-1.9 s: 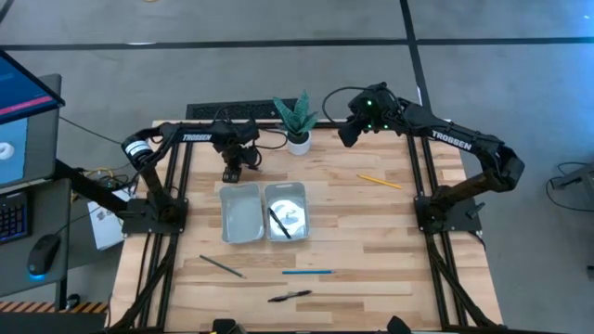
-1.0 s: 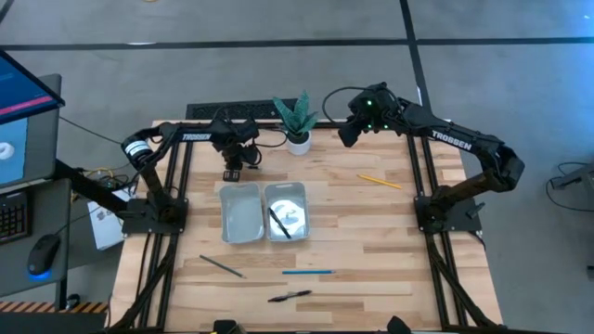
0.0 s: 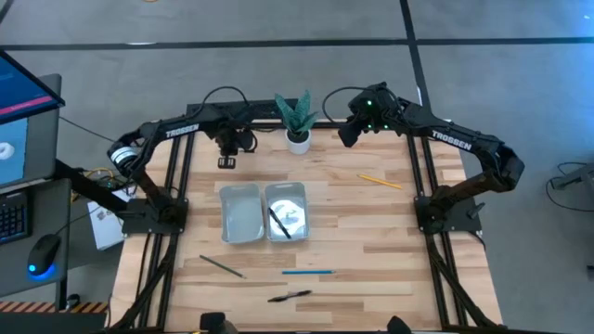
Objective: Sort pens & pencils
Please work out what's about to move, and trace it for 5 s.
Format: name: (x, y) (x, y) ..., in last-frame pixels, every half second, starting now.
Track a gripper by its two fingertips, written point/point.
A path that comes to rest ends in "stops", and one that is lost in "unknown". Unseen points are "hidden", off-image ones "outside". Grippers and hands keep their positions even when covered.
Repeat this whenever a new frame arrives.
black pen: hidden hidden (273, 162) (278, 179) (284, 199) (288, 210) (288, 213) (287, 217) stops
robot's left gripper: (234, 150)/(234, 151) (236, 149)/(236, 150) (271, 154)/(270, 156) (283, 180)/(281, 182) (285, 197)/(284, 199) (281, 206)/(280, 207) (282, 207)/(280, 208) (282, 212)/(279, 215) (284, 206)/(279, 212) (284, 187)/(280, 194) (277, 185)/(277, 194)
robot's right gripper: (341, 125)/(347, 119) (341, 125)/(347, 119) (340, 125)/(346, 119) (339, 132)/(345, 125) (338, 137)/(344, 130) (337, 144)/(343, 137) stops

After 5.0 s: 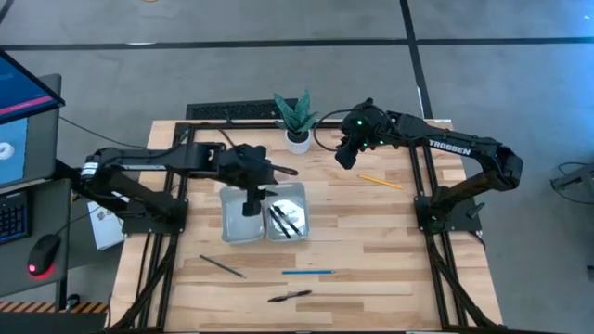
robot's left gripper: (277, 185)/(277, 194) (278, 196)/(277, 205) (271, 196)/(270, 205) (262, 205)/(260, 214) (246, 192)/(246, 201) (245, 194)/(245, 202) (245, 185)/(246, 194) (244, 181)/(246, 189) stops
robot's right gripper: (336, 148)/(341, 140) (335, 153)/(340, 145) (332, 164)/(336, 156) (336, 173)/(340, 165) (370, 173)/(376, 167) (378, 175)/(385, 170) (376, 178)/(382, 172) (370, 175)/(375, 168) (371, 174)/(376, 168) (369, 175)/(374, 169) (372, 183)/(375, 176)

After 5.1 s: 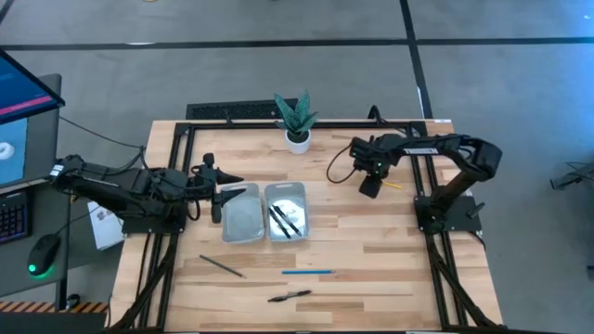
yellow pencil: (381, 182) (380, 182) (380, 185) (377, 185) (367, 182) (335, 174) (297, 164) (266, 164) (246, 166) stops
robot's right gripper: (372, 184)/(376, 177) (372, 186)/(374, 180) (372, 185)/(373, 183) (370, 185)/(371, 183) (363, 181)/(364, 179) (325, 167)/(326, 165) (297, 161)/(297, 158) (261, 162)/(261, 159) (244, 165)/(244, 162) stops

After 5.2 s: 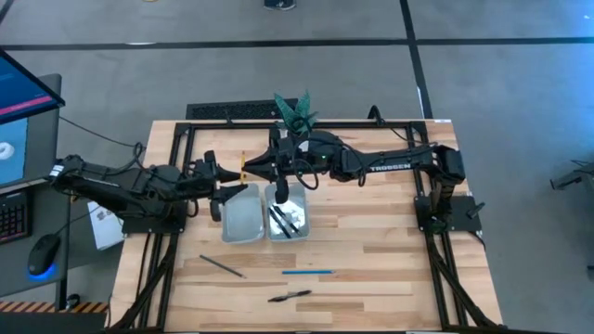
robot's left gripper: (246, 176)/(247, 184) (249, 181)/(249, 182) (249, 181)/(249, 182) (249, 181)/(249, 182) (249, 181)/(249, 181) (249, 181)/(249, 181) (249, 180)/(249, 180) (249, 180)/(249, 180) (249, 179)/(249, 179) (247, 184)/(247, 184) (239, 196)/(239, 196)
robot's right gripper: (243, 169)/(242, 165) (243, 169)/(242, 165) (243, 169)/(242, 165) (243, 169)/(242, 165) (243, 169)/(242, 165) (243, 169)/(242, 166) (243, 170)/(243, 166) (243, 169)/(243, 165) (243, 171)/(243, 164) (258, 186)/(260, 174) (297, 181)/(300, 170)

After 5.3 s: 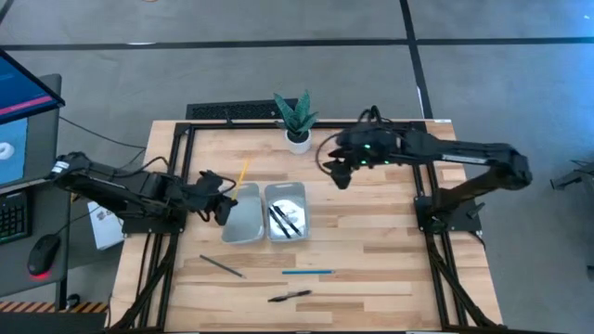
yellow pencil: (240, 180) (242, 197) (241, 208) (244, 212) (247, 217) stops
robot's left gripper: (237, 202)/(237, 202) (237, 221)/(237, 221) (233, 231)/(233, 232) (233, 232)/(234, 232) (236, 232)/(238, 233) (239, 230)/(241, 231) (239, 229)/(242, 232) (241, 221)/(245, 225) (245, 208)/(247, 213) (246, 206)/(245, 214) (234, 236)/(230, 246)

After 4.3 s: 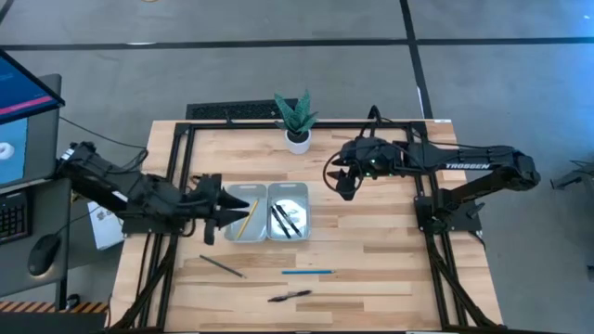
robot's left gripper: (249, 205)/(249, 213) (239, 217)/(237, 226) (228, 257)/(223, 265) (220, 267)/(216, 274) (213, 253)/(211, 260) (212, 248)/(209, 260) (216, 247)/(210, 265) (214, 253)/(208, 269) stops
robot's right gripper: (327, 174)/(332, 163) (323, 177)/(327, 166) (321, 176)/(325, 165) (320, 176)/(325, 165) (312, 183)/(317, 173) (310, 192)/(315, 182) stops

